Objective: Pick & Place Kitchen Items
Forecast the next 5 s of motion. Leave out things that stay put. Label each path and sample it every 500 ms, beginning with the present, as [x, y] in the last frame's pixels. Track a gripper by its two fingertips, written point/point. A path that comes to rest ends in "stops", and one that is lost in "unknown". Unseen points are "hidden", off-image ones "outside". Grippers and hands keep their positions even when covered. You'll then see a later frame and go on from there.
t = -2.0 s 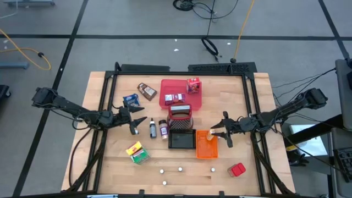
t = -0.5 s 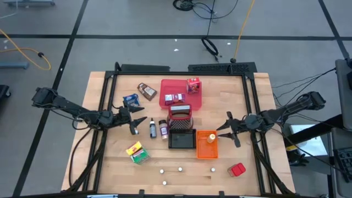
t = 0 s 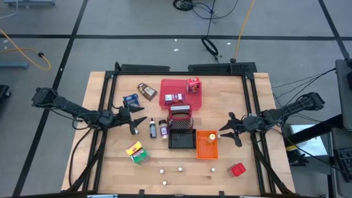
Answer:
small white-capped bottle with red label: [218, 137] [218, 137] [218, 137] [218, 137] [218, 137] [218, 137] [218, 136] [219, 134] [218, 132] [215, 131] [212, 133]
robot's right gripper: [220, 135]/[220, 131] [221, 137]/[221, 132] [221, 138]/[221, 134] [219, 139]/[219, 135] [219, 138]/[218, 134] [218, 137]/[218, 135] [219, 136]/[218, 135] [219, 133]/[219, 132] [218, 132]/[218, 130] [215, 131]/[214, 129] [208, 135]/[208, 133]

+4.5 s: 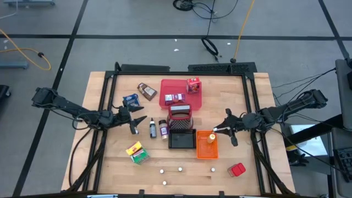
small white-capped bottle with red label: [215, 131] [212, 133] [209, 134] [207, 138] [209, 146] [210, 152] stops
robot's right gripper: [215, 131]/[214, 129] [208, 135]/[208, 133] [207, 135]/[206, 134] [207, 136]/[206, 133] [206, 137]/[206, 133] [217, 157]/[214, 154] [222, 167]/[219, 164] [221, 170]/[218, 167] [220, 173]/[218, 171] [217, 178]/[216, 176] [215, 175]/[214, 172]

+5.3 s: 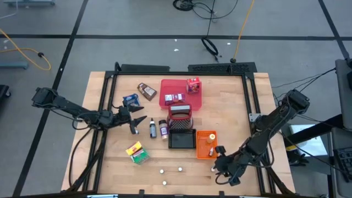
small white-capped bottle with yellow label: [212, 170] [212, 170] [212, 170] [212, 170] [212, 170] [212, 170] [212, 169] [212, 169] [211, 163] [210, 157] [208, 150]
robot's right gripper: [216, 174]/[214, 169] [217, 172]/[215, 167] [216, 171]/[215, 166] [215, 170]/[214, 165] [214, 171]/[212, 166] [213, 171]/[211, 166] [212, 171]/[211, 167] [212, 170]/[211, 169] [212, 170]/[212, 169] [213, 160]/[212, 158] [207, 147]/[206, 146]

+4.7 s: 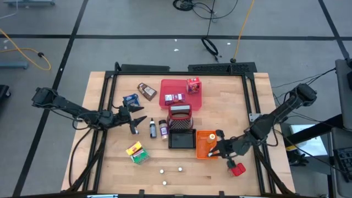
small white-capped bottle with yellow label: [210, 155] [207, 147] [205, 139] [204, 137] [204, 141] [204, 144] stops
robot's left gripper: [144, 108]/[147, 116] [144, 108]/[147, 116] [144, 108]/[147, 116] [144, 108]/[147, 116] [145, 109]/[147, 115] [148, 113]/[153, 116] [147, 122]/[154, 123] [148, 125]/[155, 125] [148, 126]/[156, 126] stops
robot's right gripper: [210, 155]/[210, 153] [205, 143]/[204, 142] [203, 136]/[203, 135] [203, 135]/[202, 132] stops

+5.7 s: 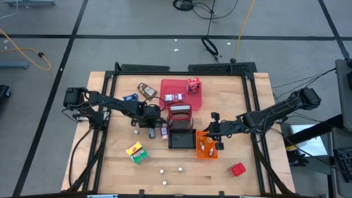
dark bottle with white nozzle cap: [152, 129] [153, 128] [153, 118] [158, 110] [164, 111] [173, 117] [177, 122] [178, 125] stops
robot's left gripper: [150, 127]/[154, 127] [152, 125]/[156, 126] [154, 114]/[157, 115] [161, 104]/[162, 107] [167, 105]/[168, 110] [177, 114]/[177, 119] [181, 118]/[181, 123] stops
robot's right gripper: [203, 135]/[203, 132] [203, 135]/[203, 132] [203, 135]/[203, 132] [203, 133]/[203, 130] [203, 133]/[203, 130] [202, 131]/[202, 128] [195, 130]/[195, 126] [193, 125]/[193, 122] [191, 123]/[191, 119] [186, 122]/[186, 117] [179, 124]/[179, 116]

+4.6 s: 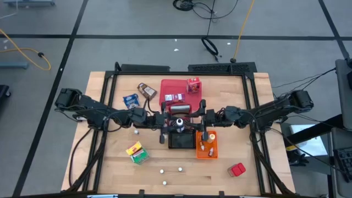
dark bottle with white nozzle cap: [180, 125] [180, 125] [180, 125] [180, 124] [181, 125] [185, 127] [188, 129] [199, 129] [208, 128] [207, 130] [206, 131]
robot's right gripper: [185, 122]/[185, 116] [178, 124]/[178, 116] [176, 123]/[176, 117] [176, 123]/[176, 118] [176, 123]/[176, 118] [177, 124]/[177, 119] [184, 130]/[184, 126] [197, 127]/[198, 123] [205, 126]/[205, 122] [203, 128]/[204, 124] [202, 132]/[202, 128]

